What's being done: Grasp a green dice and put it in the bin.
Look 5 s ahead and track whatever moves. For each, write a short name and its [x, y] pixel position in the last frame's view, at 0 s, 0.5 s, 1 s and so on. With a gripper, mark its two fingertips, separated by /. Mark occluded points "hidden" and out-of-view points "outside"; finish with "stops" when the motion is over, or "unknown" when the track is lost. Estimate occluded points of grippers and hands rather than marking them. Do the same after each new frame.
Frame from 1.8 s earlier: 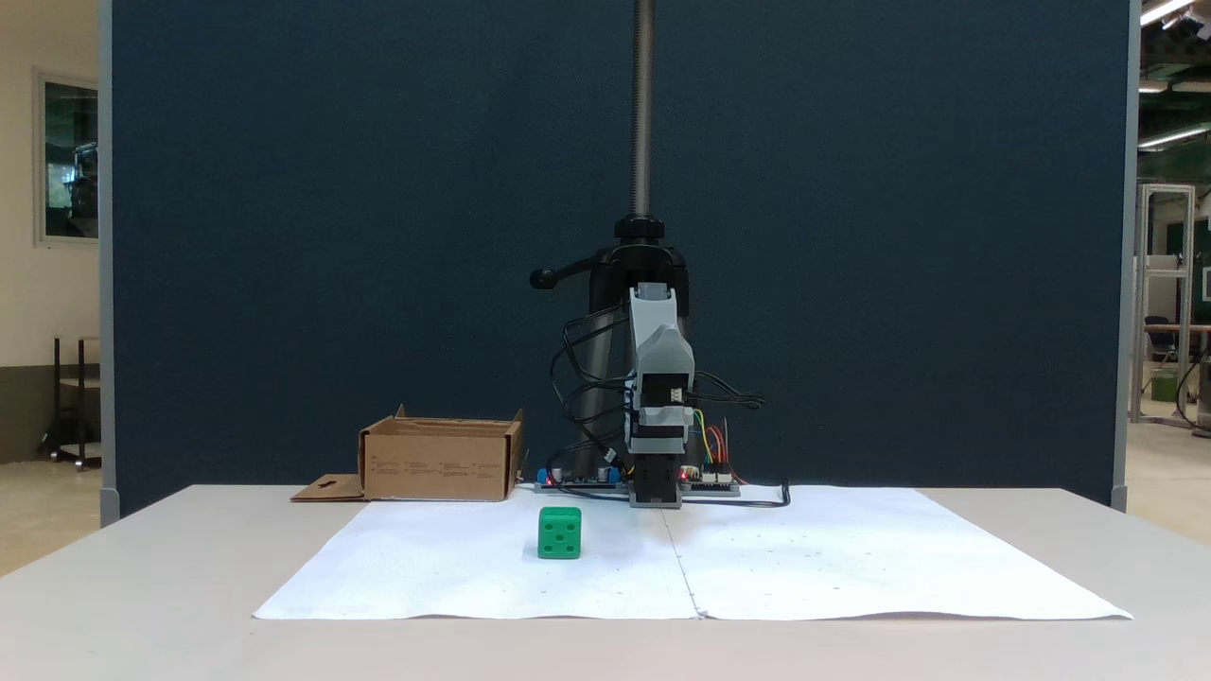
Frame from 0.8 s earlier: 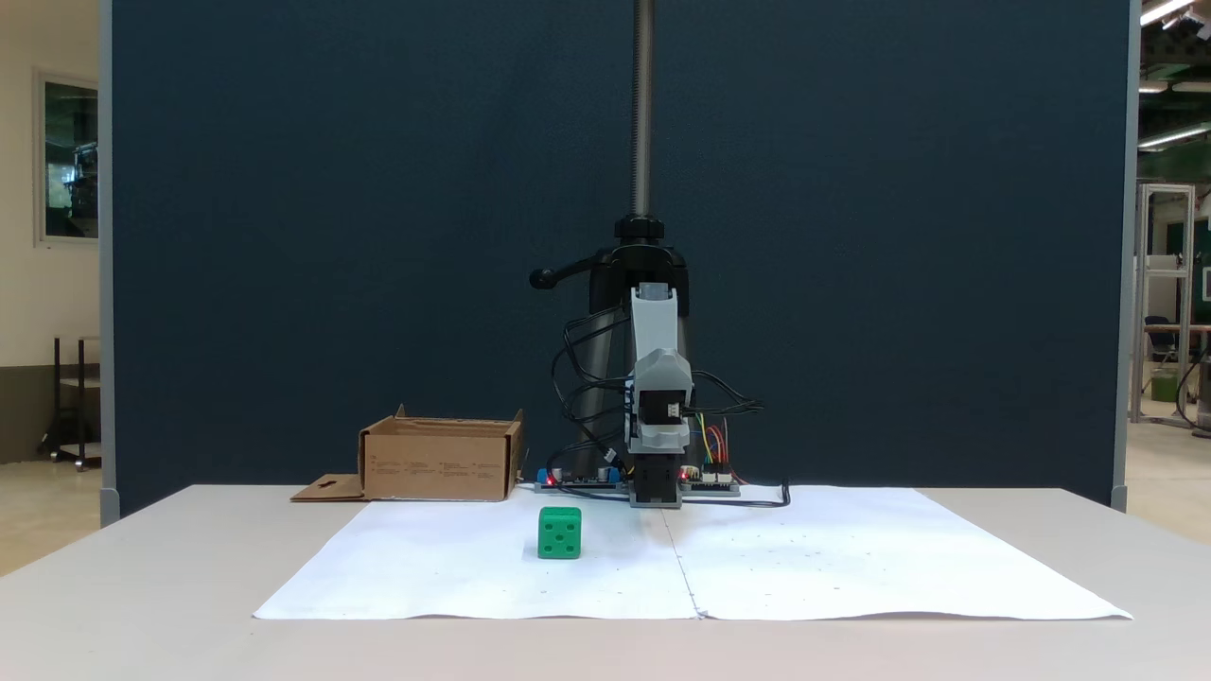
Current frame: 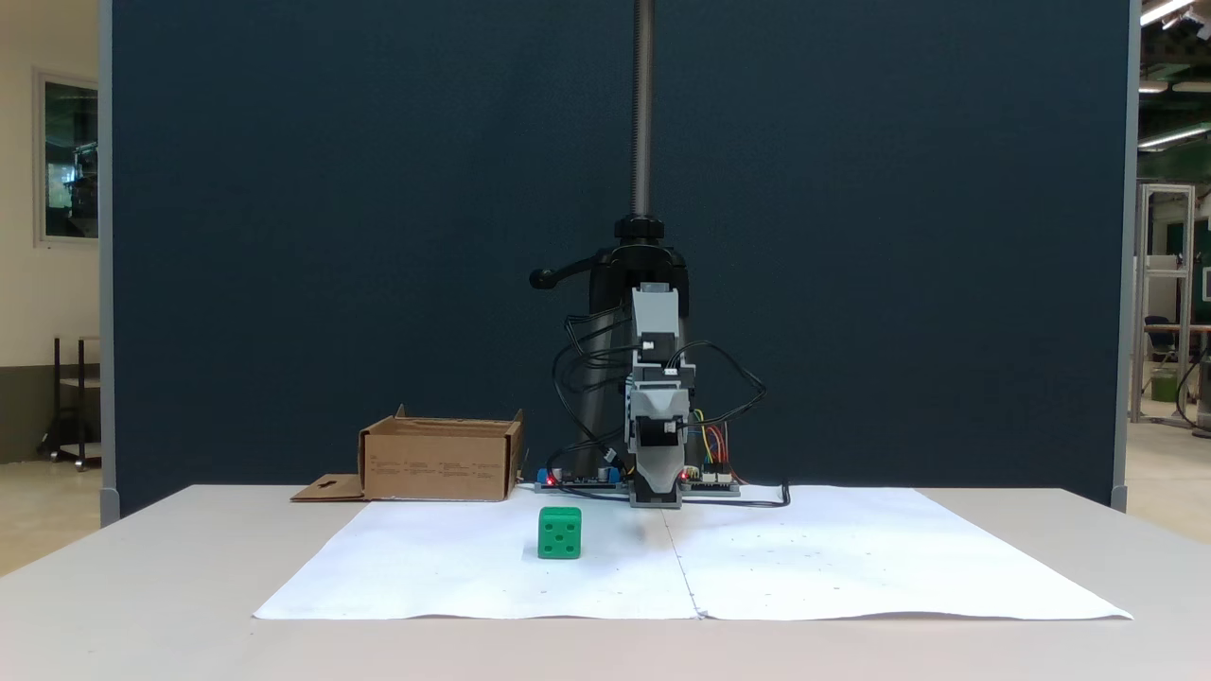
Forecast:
gripper: [672, 390]/[675, 447] [653, 380]/[658, 424] [608, 417]/[625, 435] [594, 455]/[603, 462] [581, 487]/[583, 485] [568, 512]/[571, 510] [549, 519]/[557, 517] [549, 538]/[556, 531] [552, 560]/[556, 548] [550, 565]/[553, 555] [547, 569]/[550, 562]

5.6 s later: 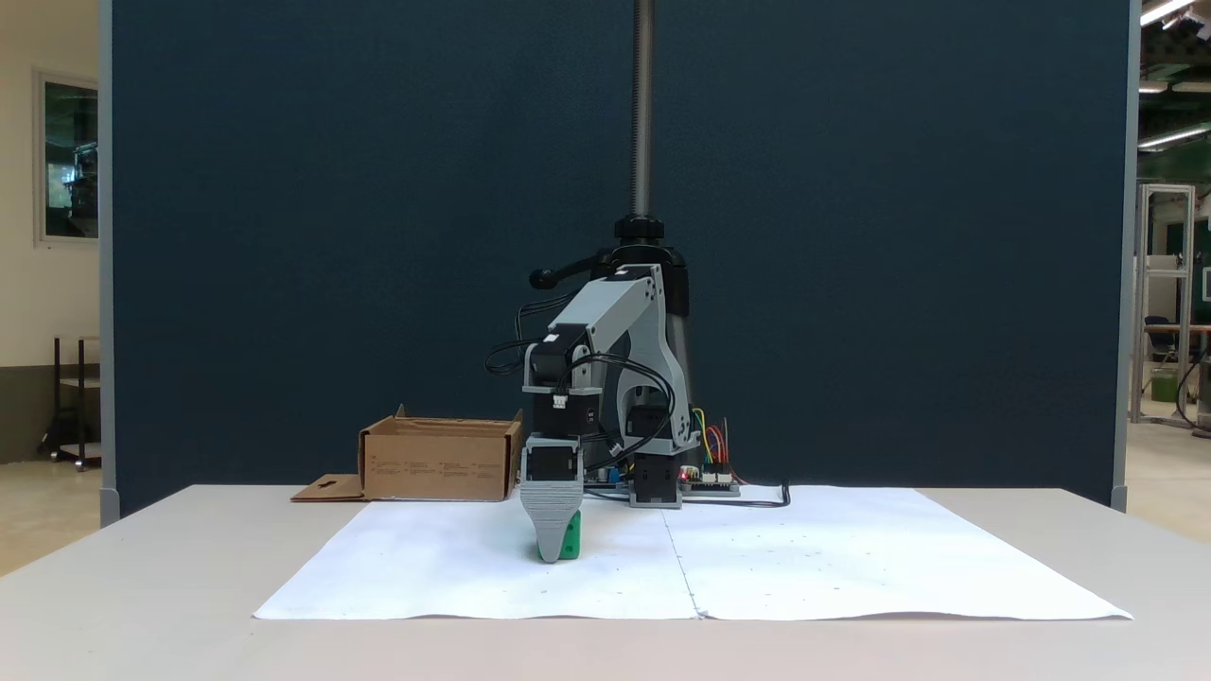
green dice: [558, 533] [556, 532] [545, 497] [498, 419] [445, 395] [440, 392] [441, 399] hidden hidden hidden hidden
gripper: [540, 569]/[544, 564] [537, 568]/[540, 565] [517, 506]/[524, 512] [445, 411]/[467, 429] [385, 378]/[407, 396] [400, 373]/[419, 390] [404, 390]/[421, 405] [390, 382]/[424, 409] [376, 316]/[406, 355] [414, 208]/[434, 268] [635, 210]/[647, 276]

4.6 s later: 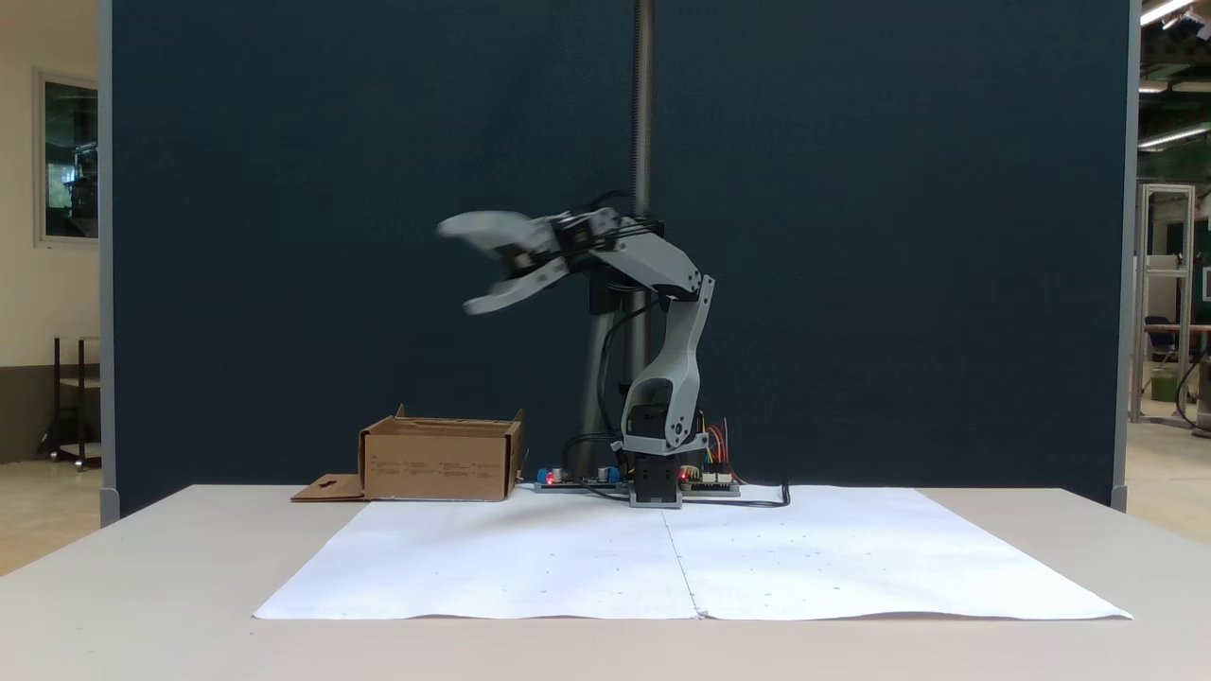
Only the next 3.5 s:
gripper: [451, 189]/[470, 252] [668, 242]/[676, 306] [677, 429]/[682, 476] [672, 443]/[677, 494] [670, 386]/[677, 446] [665, 340]/[673, 402] [665, 316]/[674, 376] unknown

